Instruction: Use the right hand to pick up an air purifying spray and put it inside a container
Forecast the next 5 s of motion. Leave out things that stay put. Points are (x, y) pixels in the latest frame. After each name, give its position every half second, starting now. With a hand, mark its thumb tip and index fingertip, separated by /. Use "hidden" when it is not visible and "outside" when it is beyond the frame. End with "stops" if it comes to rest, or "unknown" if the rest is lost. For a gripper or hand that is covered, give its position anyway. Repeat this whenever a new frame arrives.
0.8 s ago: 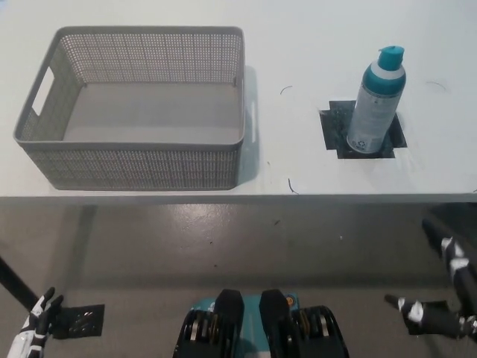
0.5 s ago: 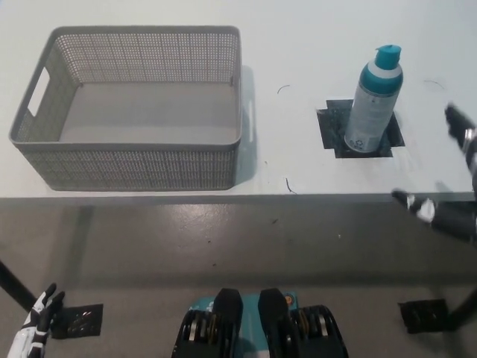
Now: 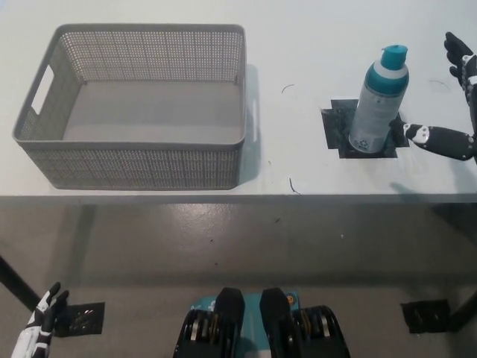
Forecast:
teal and white spray can: (376, 102) (376, 102) (374, 92) (372, 82) (369, 64) (332, 14) (214, 7) (169, 39) (178, 71) (190, 99) (190, 99)
left robot hand: (67, 292)/(59, 283) (66, 293)/(58, 285) (66, 291)/(59, 278) (66, 288)/(60, 271) (70, 284)/(64, 265) (75, 285)/(69, 266) (83, 286)/(80, 267) (94, 282)/(91, 263) (95, 280)/(92, 260) (94, 283)/(91, 264) (92, 287)/(88, 270)
right robot hand: (391, 124)/(448, 34) (397, 92)/(440, 21) (371, 90)/(420, 49) (353, 87)/(401, 75) (356, 71)/(391, 72) (319, 23)/(359, 22) (209, 10)/(250, 6) (157, 54)/(198, 34) (160, 67)/(192, 38) (178, 45)/(205, 15) (258, 5)/(304, 0)

